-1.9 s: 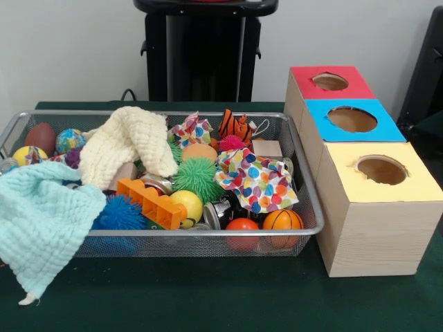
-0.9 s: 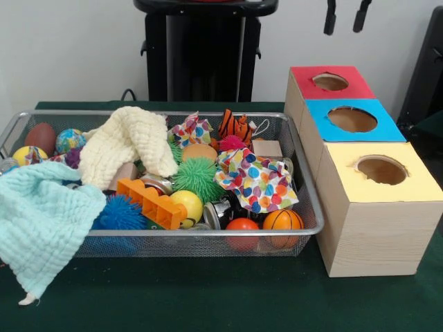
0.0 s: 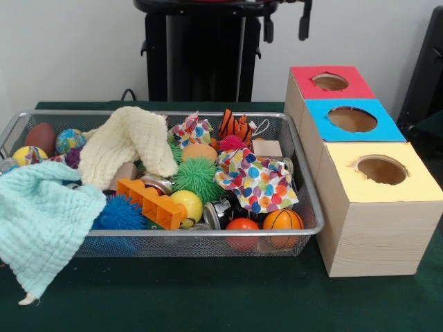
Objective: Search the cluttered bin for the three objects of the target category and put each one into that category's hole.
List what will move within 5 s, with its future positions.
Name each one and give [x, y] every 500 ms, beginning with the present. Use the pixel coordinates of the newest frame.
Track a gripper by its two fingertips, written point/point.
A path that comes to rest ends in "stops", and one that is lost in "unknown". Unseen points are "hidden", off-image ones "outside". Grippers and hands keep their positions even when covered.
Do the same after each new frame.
gripper: [295, 40]/[270, 42] [277, 51]/[252, 54] [252, 61]/[228, 64] [233, 64]/[209, 68] [245, 70]/[221, 75] [275, 76]/[251, 82] [288, 78]/[264, 86] [294, 95]/[269, 103] [303, 117]/[277, 127] [308, 128]/[282, 139] [292, 150]/[264, 161]

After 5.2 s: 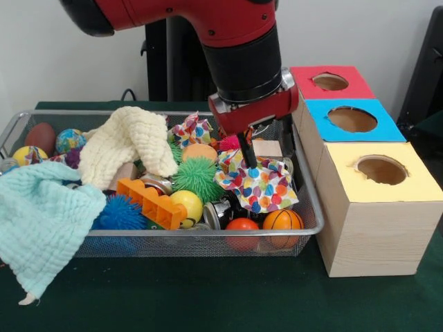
gripper: [285, 156]/[257, 167] [278, 161]/[251, 173] [279, 166]/[254, 181] [273, 176]/[249, 192] [253, 184]/[228, 201] [231, 179]/[204, 194] [206, 172]/[177, 185] [193, 170]/[163, 183] [187, 186]/[157, 198] [168, 188]/[137, 200] [155, 170]/[126, 181]

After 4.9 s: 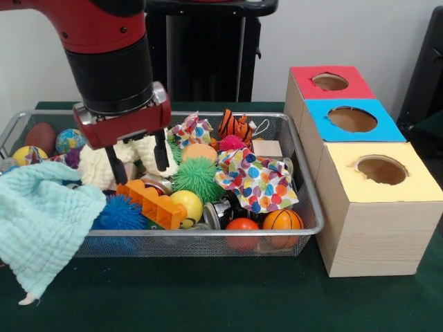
crumpled polka-dot paper: [257, 180] [257, 180] [257, 180] [257, 180] [257, 180] [257, 180] [256, 180] [251, 183] [240, 192] stops
gripper: [155, 174]/[124, 185] [170, 157]/[142, 168] [185, 154]/[159, 165] [204, 166]/[178, 178] [222, 174]/[197, 186] [227, 175]/[203, 188] [231, 180]/[210, 192] [219, 189]/[197, 200] [210, 193]/[187, 203] [211, 193]/[188, 203] [214, 181]/[190, 190]

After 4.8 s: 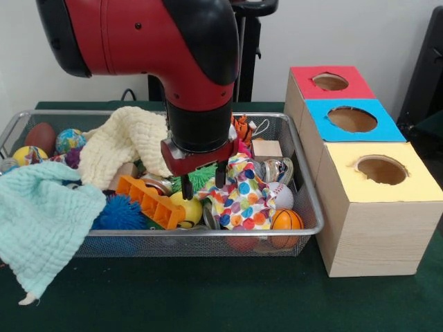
gripper: [214, 190]/[190, 200] [217, 154]/[193, 162] [229, 140]/[204, 148] [240, 153]/[217, 162] [238, 168]/[213, 177] [243, 175]/[218, 184] [242, 186]/[215, 195] [233, 200]/[206, 209] [218, 205]/[191, 214] [213, 208]/[187, 217] [215, 214]/[189, 222]

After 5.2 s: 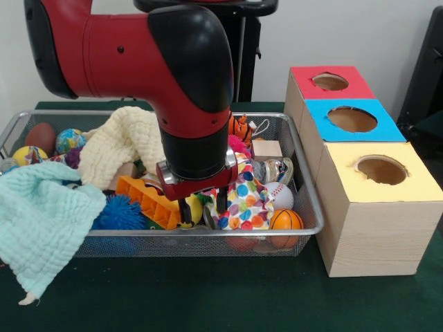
crumpled polka-dot paper: [237, 194] [237, 195] [234, 196] [229, 197] [225, 198] [222, 198] [213, 207] [215, 206] [220, 198] [221, 187] [220, 179]
gripper: [214, 215]/[188, 224] [215, 216]/[189, 224] [213, 223]/[188, 232] [206, 224]/[180, 233] [205, 225]/[179, 233] [205, 225]/[179, 233] [191, 232]/[191, 232] [192, 230]/[192, 230] [195, 222]/[195, 222] [197, 208]/[197, 208] [192, 191]/[192, 191]

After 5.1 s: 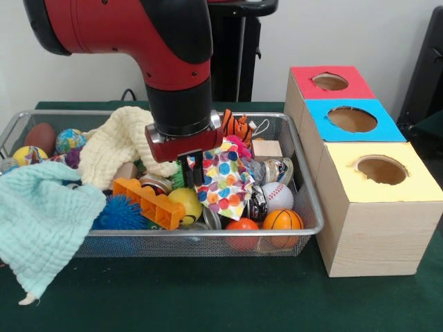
crumpled polka-dot paper: [219, 177] [202, 146] [171, 95] [160, 85] [172, 129] stops
gripper: [192, 188]/[192, 188] [180, 148]/[180, 148] [146, 90]/[146, 90] [133, 68]/[133, 68] [150, 63]/[123, 67] [164, 67]/[137, 71] [195, 87]/[171, 93] [210, 107]/[186, 114] [223, 129]/[199, 137] [237, 151]/[211, 160] [250, 168]/[223, 179]

